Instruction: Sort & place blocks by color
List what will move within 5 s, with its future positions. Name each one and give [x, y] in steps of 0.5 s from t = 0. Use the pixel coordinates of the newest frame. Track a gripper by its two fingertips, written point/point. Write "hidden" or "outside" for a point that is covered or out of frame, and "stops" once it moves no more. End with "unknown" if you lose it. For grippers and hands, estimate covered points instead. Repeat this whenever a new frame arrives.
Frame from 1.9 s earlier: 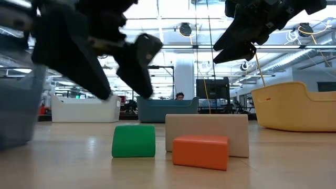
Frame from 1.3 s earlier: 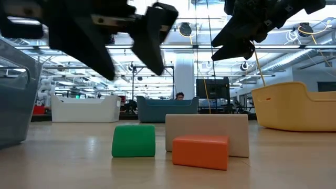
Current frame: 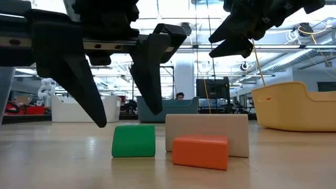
green rounded block: [133, 141] [132, 142] [130, 139] [142, 112] [157, 79] [173, 46] [169, 56] [168, 72] [167, 88] hidden hidden
robot's left gripper: [156, 109]/[105, 121] [162, 132]/[107, 148] [155, 135]/[127, 144] [160, 80]/[147, 82] [178, 46]/[176, 45] [173, 47]/[174, 46] [169, 52]/[171, 54] [170, 80]/[175, 81] [165, 84]/[170, 85] [162, 94]/[169, 97] [171, 88]/[178, 89]
robot's right gripper: [210, 42]/[211, 55] [210, 41]/[211, 55] [209, 40]/[210, 54] [209, 40]/[210, 54] [202, 24]/[202, 40] outside/[192, 12] outside/[193, 15] outside/[191, 13] [199, 41]/[209, 45] [202, 49]/[212, 53] [200, 49]/[209, 53]

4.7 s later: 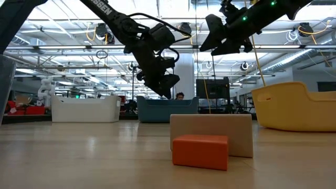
beige rectangular block: [212, 135] [212, 135] [212, 135] [212, 135] [212, 135] [212, 135] [215, 134] [216, 134] [213, 127] [209, 118] [197, 98]
orange block: [201, 152] [201, 152] [201, 152] [201, 152] [201, 152] [201, 152] [201, 152] [201, 152] [202, 148] [203, 142] [205, 138]
robot's left gripper: [163, 94]/[170, 97] [168, 81]/[174, 81] [144, 78]/[147, 78] [140, 63]/[142, 57] [177, 36]/[167, 18] [205, 97]/[195, 91] [212, 109]/[207, 107] [213, 108]/[208, 105] [207, 128]/[202, 131] [204, 131]/[201, 132] [193, 102]/[192, 98]
robot's right gripper: [202, 49]/[212, 53] [193, 37]/[201, 45] [202, 11]/[204, 31] [209, 2]/[209, 33] outside/[215, 15] outside/[223, 9] outside/[223, 9] outside/[223, 10] outside/[223, 10] outside/[223, 11] outside/[224, 14]

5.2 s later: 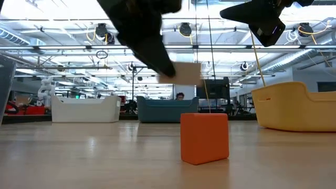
beige rectangular block: [180, 74] [136, 48] [89, 62] [83, 92] hidden hidden hidden hidden hidden hidden hidden
orange block: [205, 138] [206, 139] [206, 139] [206, 139] [206, 139] [206, 139] [206, 139] [206, 139] [206, 139] [205, 138] [199, 119]
robot's left gripper: [175, 77]/[175, 74] [131, 48]/[133, 48] [85, 61]/[88, 62] [76, 88]/[82, 89] [78, 96]/[85, 95] [112, 61]/[116, 53] [110, 2]/outside outside outside stops
robot's right gripper: outside/[224, 14] outside/[226, 23] outside/[228, 29] outside/[223, 30] outside/[223, 31] outside/[209, 26] outside/[186, 34] [201, 29]/[186, 62] [224, 126]/[196, 121] [218, 123]/[200, 121] [210, 122]/[205, 121]

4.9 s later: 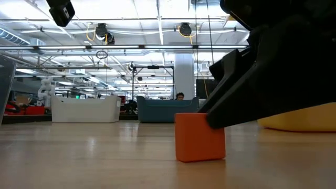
orange block: [200, 137] [194, 47] [222, 0] [261, 46] [308, 90] hidden hidden hidden hidden hidden hidden
robot's left gripper: outside outside outside outside outside outside outside [72, 28]/[70, 19] [67, 44]/[67, 36] [64, 78]/[63, 73] [62, 87]/[61, 83]
robot's right gripper: [212, 122]/[204, 121] [207, 39]/[202, 45] outside [263, 38]/[263, 39] [301, 83]/[302, 83] [311, 88]/[314, 91] [279, 54]/[281, 62] [269, 43]/[271, 49] [262, 61]/[265, 67] [246, 24]/[247, 34] [244, 19]/[248, 28]

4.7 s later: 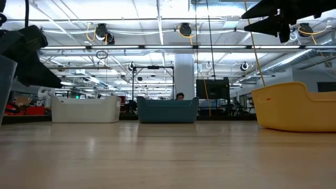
robot's left gripper: [62, 87]/[61, 83] [63, 86]/[60, 83] [64, 84]/[61, 81] [65, 81]/[63, 77] stops
robot's right gripper: [244, 15]/[246, 26] [245, 20]/[249, 29] [244, 22]/[249, 27] [243, 40]/[249, 44] [248, 50]/[253, 57] [248, 69]/[252, 73] [246, 65]/[248, 71] stops

